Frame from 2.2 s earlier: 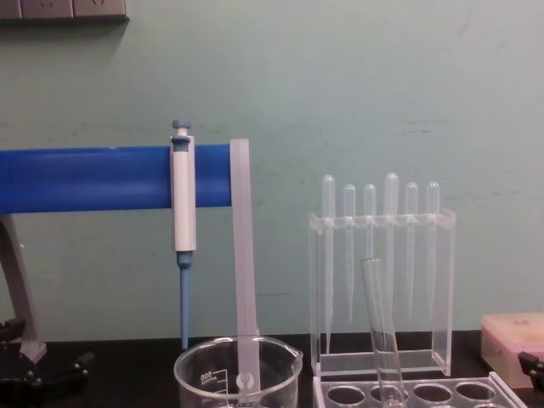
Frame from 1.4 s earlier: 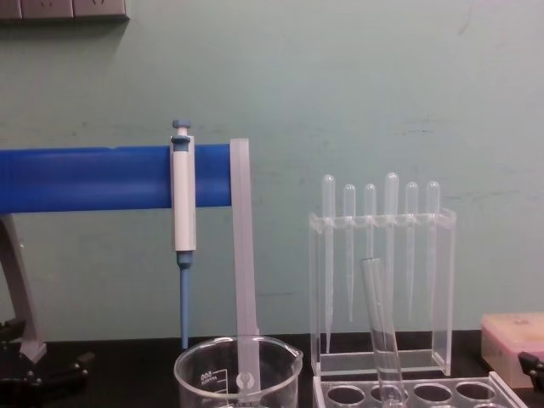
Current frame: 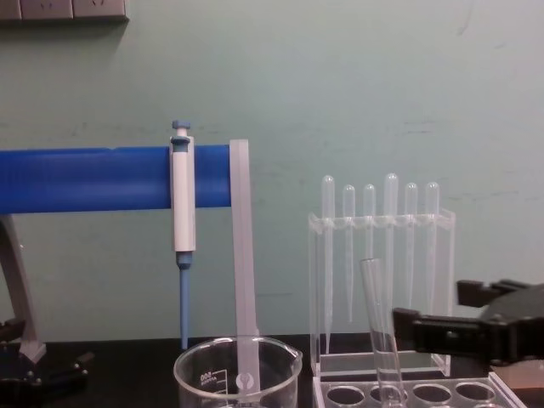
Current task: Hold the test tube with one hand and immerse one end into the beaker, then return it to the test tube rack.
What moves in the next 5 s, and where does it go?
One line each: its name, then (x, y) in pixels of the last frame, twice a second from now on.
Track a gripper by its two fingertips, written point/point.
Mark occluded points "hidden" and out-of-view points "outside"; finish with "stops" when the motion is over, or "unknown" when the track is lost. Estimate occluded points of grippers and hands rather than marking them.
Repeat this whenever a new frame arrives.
glass test tube: (388, 372) (388, 372) (388, 372) (393, 369) (398, 332) (403, 288) (408, 243) (396, 228) (379, 220) (363, 212) (277, 201)
robot's right gripper: (400, 323)/(460, 291) (334, 329)/(392, 311) (338, 322)/(377, 309) (365, 307)/(379, 303) (369, 255)/(384, 251) (375, 175)/(390, 172) (380, 169)/(395, 165) (379, 169)/(394, 165) (379, 170)/(394, 166) (348, 152)/(363, 149) (236, 127)/(253, 124)

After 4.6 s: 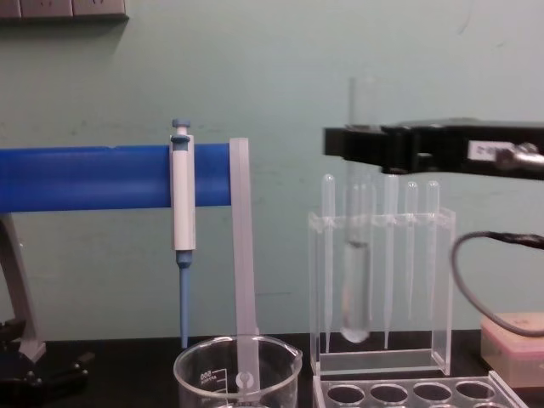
glass test tube: (360, 211) (256, 198) (240, 242) (241, 294) (244, 329) (245, 345) (246, 348) (246, 351) stops
robot's right gripper: (333, 143)/(348, 140) (226, 132)/(244, 128) (211, 178)/(228, 173) (211, 232)/(228, 224) (215, 274)/(232, 266) (220, 298)/(237, 289) stops

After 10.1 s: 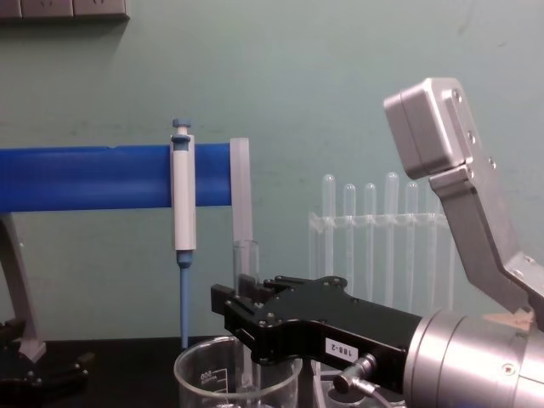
glass test tube: (246, 353) (246, 353) (246, 353) (246, 353) (246, 353) (246, 345) (245, 305) (236, 187) (351, 148) (384, 214) (404, 269)
robot's right gripper: (220, 297)/(237, 289) (220, 297)/(237, 289) (220, 297)/(237, 289) (220, 298)/(237, 289) (220, 298)/(237, 289) (220, 297)/(237, 289) (215, 239)/(232, 231) (207, 120)/(225, 115) (322, 83)/(339, 78) (372, 155)/(388, 149) (374, 208)/(390, 202)

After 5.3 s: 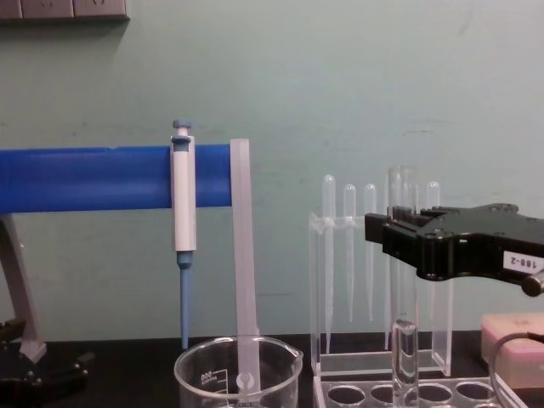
glass test tube: (404, 291) (403, 307) (403, 323) (404, 337) (401, 352) (399, 366) (388, 371) stops
robot's right gripper: (374, 228)/(391, 221) (373, 245)/(389, 238) (375, 259)/(391, 252) (376, 273)/(392, 267) (372, 288)/(389, 282) (370, 305)/(387, 298) (362, 315)/(388, 303) (340, 228)/(402, 204) (475, 156)/outside (505, 275)/outside (511, 289)/outside

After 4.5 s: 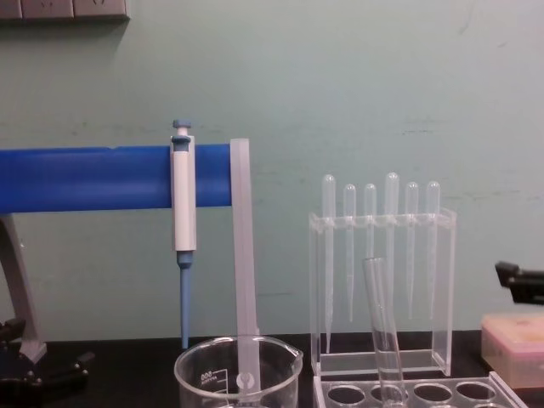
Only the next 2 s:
robot's right gripper: (505, 275)/outside (511, 289)/outside (506, 296)/outside outside outside

